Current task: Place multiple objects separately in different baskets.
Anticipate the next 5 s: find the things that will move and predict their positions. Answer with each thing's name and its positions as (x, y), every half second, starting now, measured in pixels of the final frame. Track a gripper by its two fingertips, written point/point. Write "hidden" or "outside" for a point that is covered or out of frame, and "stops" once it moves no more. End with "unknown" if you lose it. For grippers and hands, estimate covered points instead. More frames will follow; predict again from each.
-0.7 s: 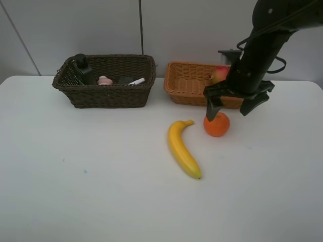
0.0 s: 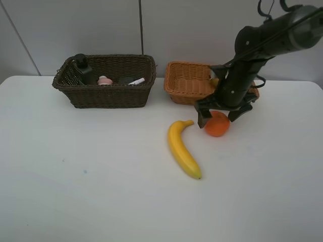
orange: (217, 124) (216, 124) (215, 125) (214, 120) (209, 95) (204, 71) (195, 77) (188, 77) hidden hidden (185, 77)
black robot gripper: (201, 128)/(232, 121) (200, 130)/(230, 123) (199, 132)/(229, 125) (197, 129)/(227, 121) (193, 104)/(221, 97) (189, 78)/(216, 73) (186, 74)/(211, 71) (186, 74)/(215, 71) (178, 95)/(211, 89) (166, 125)/(203, 115) (157, 148)/(192, 136)

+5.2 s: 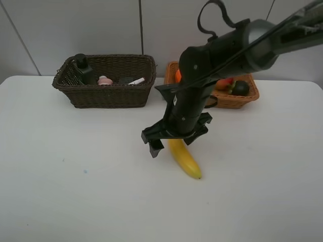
yellow banana: (182, 149) (181, 149) (178, 140) (189, 103) (214, 61) (207, 71) (201, 80) stops
black robot gripper: (154, 157)/(188, 144) (157, 163)/(187, 149) (168, 150)/(185, 141) (180, 112)/(196, 104) (207, 64)/(224, 59) (211, 63)/(235, 59) (216, 63)/(247, 58) outside outside outside outside

